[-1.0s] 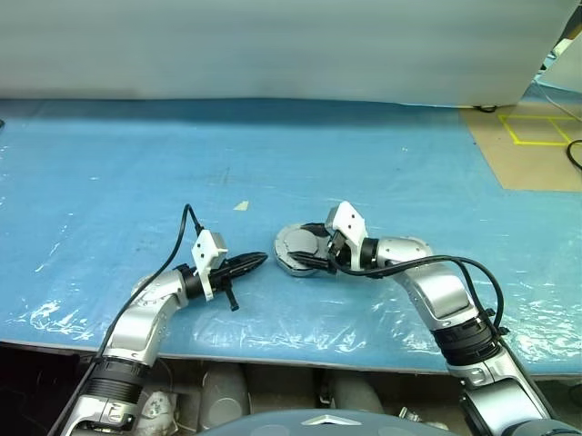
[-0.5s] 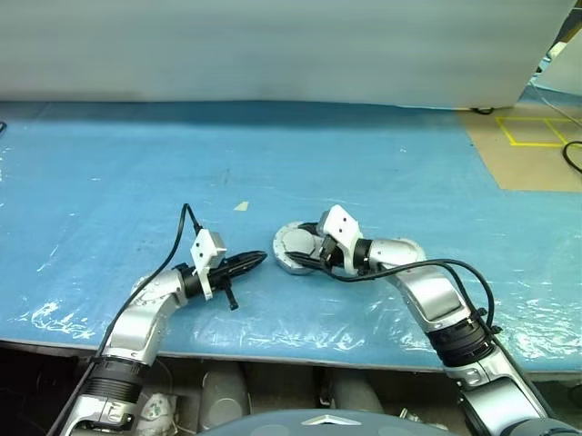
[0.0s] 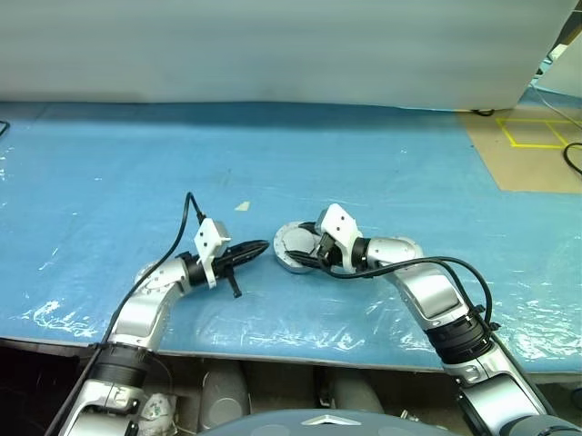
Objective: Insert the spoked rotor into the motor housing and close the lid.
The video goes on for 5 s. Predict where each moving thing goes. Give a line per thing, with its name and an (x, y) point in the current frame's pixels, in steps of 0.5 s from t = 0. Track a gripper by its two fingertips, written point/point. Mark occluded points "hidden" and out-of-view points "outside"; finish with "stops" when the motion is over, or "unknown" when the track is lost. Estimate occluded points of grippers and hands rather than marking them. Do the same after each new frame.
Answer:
round silver lid: (299, 243) (300, 245) (300, 247) (302, 249) (298, 251) (296, 255) (282, 235) (296, 199) (298, 183) (289, 188) (279, 198)
round silver motor housing: (299, 248) (300, 249) (300, 251) (302, 253) (298, 255) (296, 258) (282, 238) (296, 201) (298, 186) (289, 191) (279, 200)
left gripper: (269, 243)/(267, 243) (276, 242)/(274, 241) (282, 241)/(280, 240) (284, 243)/(281, 242) (282, 243)/(279, 241) (286, 237)/(283, 235) (270, 203)/(268, 206) (260, 184)/(258, 188) (269, 178)/(266, 183) (279, 182)/(276, 187) (290, 187)/(286, 193)
right gripper: (286, 253)/(298, 225) (284, 256)/(298, 226) (283, 256)/(300, 223) (303, 235)/(326, 216) (296, 253)/(301, 253) (299, 252)/(303, 256) (290, 228)/(293, 234) (304, 193)/(306, 200) (308, 177)/(309, 185) (300, 183)/(301, 190) (290, 192)/(292, 197)

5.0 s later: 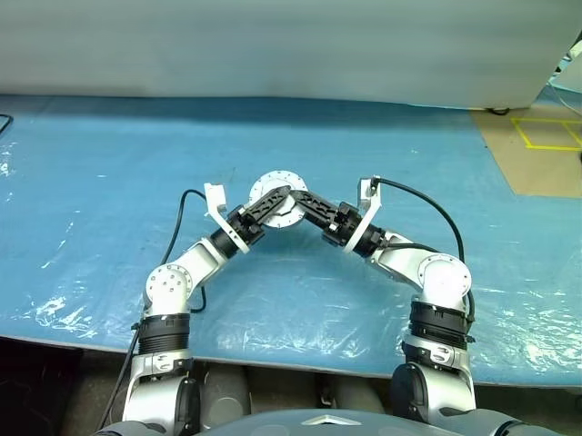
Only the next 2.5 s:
round silver lid: (279, 198) (281, 192) (260, 175) (179, 185) (166, 189) (160, 192)
round silver motor housing: (279, 200) (281, 194) (260, 177) (180, 190) (167, 194) (161, 196)
left gripper: (290, 187)/(286, 193) (289, 178)/(286, 185) (262, 160)/(261, 168) (177, 172)/(180, 180) (157, 169)/(154, 182) (132, 161)/(104, 182)
right gripper: (290, 192)/(292, 197) (293, 183)/(296, 194) (329, 134)/(326, 156) (338, 122)/(338, 143) (318, 136)/(319, 150) (292, 172)/(295, 181)

